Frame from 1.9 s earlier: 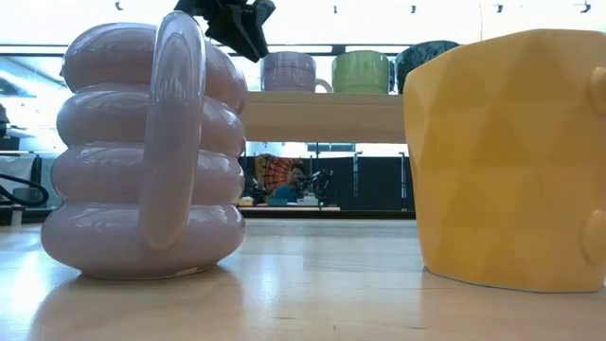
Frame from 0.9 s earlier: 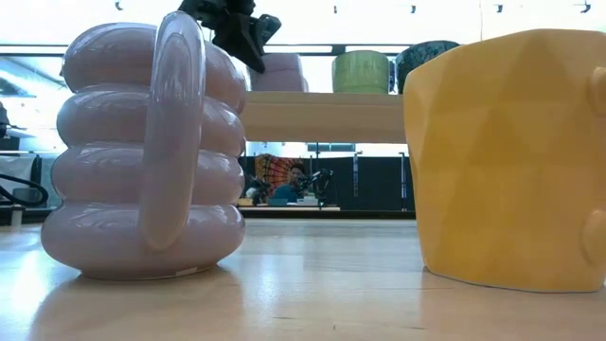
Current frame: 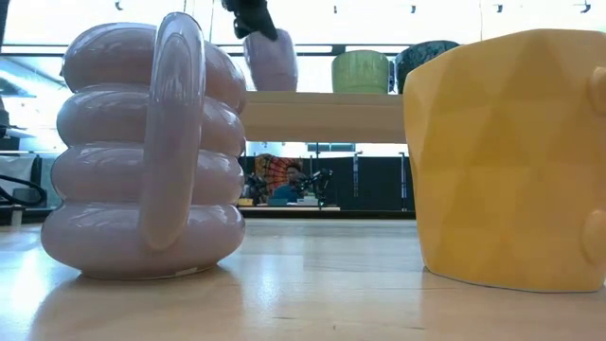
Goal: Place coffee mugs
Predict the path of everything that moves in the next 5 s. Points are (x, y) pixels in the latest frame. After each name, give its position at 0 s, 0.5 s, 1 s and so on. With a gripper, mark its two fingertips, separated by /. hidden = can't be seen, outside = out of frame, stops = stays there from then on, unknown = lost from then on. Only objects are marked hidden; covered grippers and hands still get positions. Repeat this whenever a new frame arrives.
small purple mug: (272, 62) (285, 69) (295, 70) (305, 75) stops
robot's left gripper: (277, 37)/(277, 36) (291, 58)/(292, 56) (302, 58)/(303, 56) (312, 63)/(312, 62) (317, 61)/(318, 60) (311, 65)/(311, 64) (314, 66)/(314, 57) (313, 50)/(314, 37) (314, 38)/(314, 25) (306, 27)/(306, 17) (266, 0)/outside

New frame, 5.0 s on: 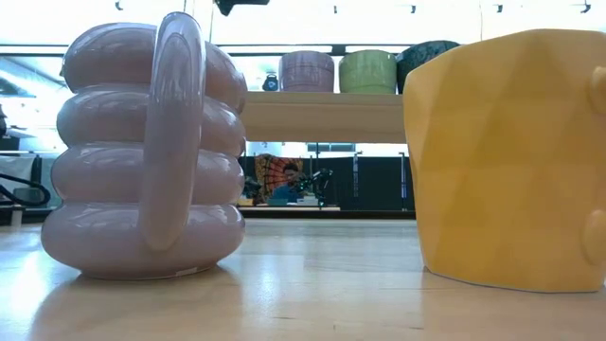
robot's left gripper: (269, 0)/outside (231, 15)/(226, 2) (203, 31)/(196, 19) (189, 46)/(178, 37) (176, 51)/(161, 40) (164, 76)/(147, 65) (165, 77)/(148, 67) (169, 73)/(154, 62) (169, 76)/(154, 64) stops

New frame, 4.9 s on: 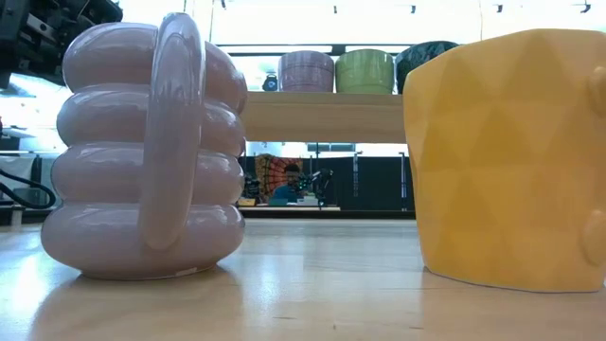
yellow faceted mug: (516, 160) (516, 160) (516, 160) (516, 160) (516, 160) (516, 160) (520, 160) (516, 163) (505, 137) (494, 90) (483, 43)
robot's right gripper: outside outside outside outside outside outside/(474, 16) (600, 69)/(516, 98) (589, 148)/(542, 153) (575, 146)/(564, 148) (524, 68)/(516, 74) outside

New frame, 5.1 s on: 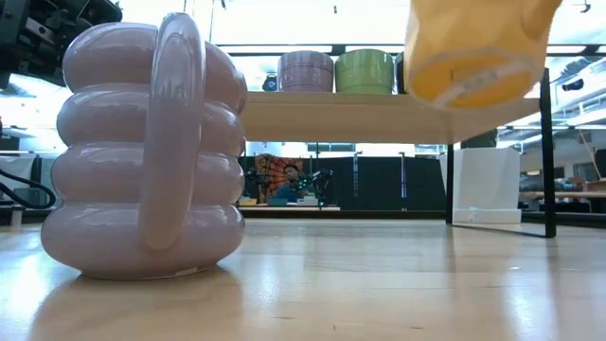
yellow faceted mug: (481, 33) (505, 9) (478, 20) (474, 27) (489, 34) (480, 37) (477, 42) (482, 54) (480, 53) stops
robot's right gripper: outside outside outside outside (505, 6)/(503, 9) (485, 9)/(484, 12) (492, 27)/(490, 30) (488, 42)/(486, 45) (468, 26)/(467, 34) (453, 31)/(459, 38) outside/(448, 7)

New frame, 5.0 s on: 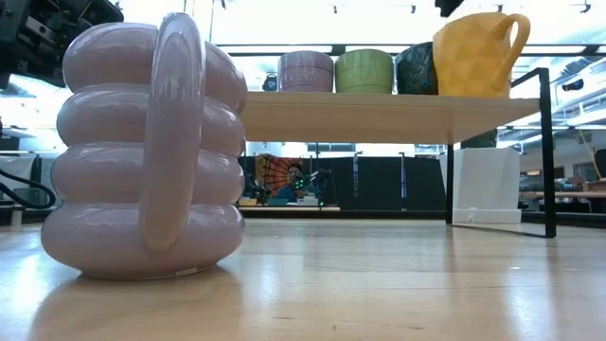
robot's left gripper: (170, 82)/(156, 72) (170, 82)/(156, 72) (170, 82)/(156, 72) (172, 77)/(158, 68) (176, 65)/(162, 59) (177, 64)/(165, 59) (181, 45)/(170, 41) (181, 43)/(171, 36) (179, 65)/(168, 56) (176, 76)/(165, 66) (163, 40)/(147, 28)
robot's right gripper: outside/(448, 7) outside outside outside outside outside outside outside outside outside outside

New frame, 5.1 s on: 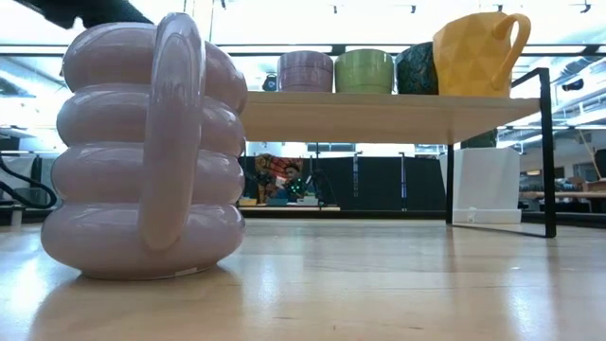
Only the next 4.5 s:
pink ribbed mug: (147, 152) (147, 152) (147, 152) (147, 152) (147, 152) (147, 152) (154, 149) (190, 135) (281, 102) (370, 37)
robot's left gripper: (153, 27)/(134, 13) outside outside outside outside (137, 29)/(65, 5) (126, 142)/(59, 143) (110, 148)/(93, 150) (202, 120)/(185, 120) outside

